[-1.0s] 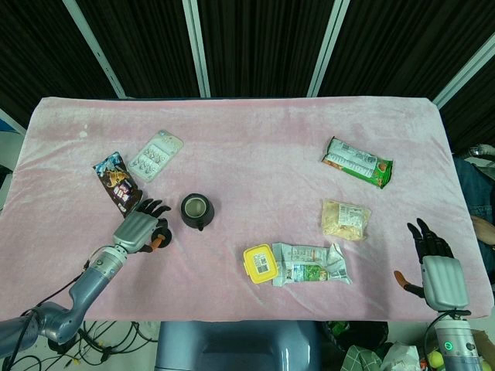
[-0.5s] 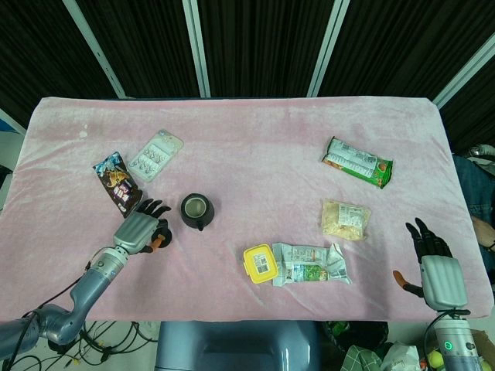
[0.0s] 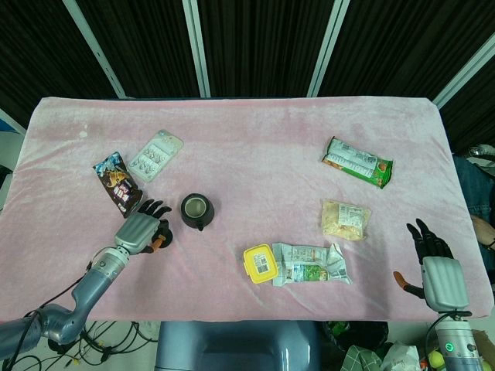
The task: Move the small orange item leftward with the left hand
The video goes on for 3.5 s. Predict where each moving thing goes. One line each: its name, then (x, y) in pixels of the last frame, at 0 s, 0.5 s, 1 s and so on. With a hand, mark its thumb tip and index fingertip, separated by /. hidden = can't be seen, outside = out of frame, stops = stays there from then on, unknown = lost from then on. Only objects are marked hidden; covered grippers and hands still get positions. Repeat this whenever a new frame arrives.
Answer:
black teapot lid with orange knob: (162, 237) (167, 218) (183, 198) (195, 205) stops
left robot hand: (162, 239)/(164, 234) (166, 219)/(168, 213) (182, 199)/(185, 193) (194, 204)/(197, 199) (196, 207)/(197, 201) (193, 205)/(199, 186) (156, 208)/(165, 173) (105, 221)/(110, 188)

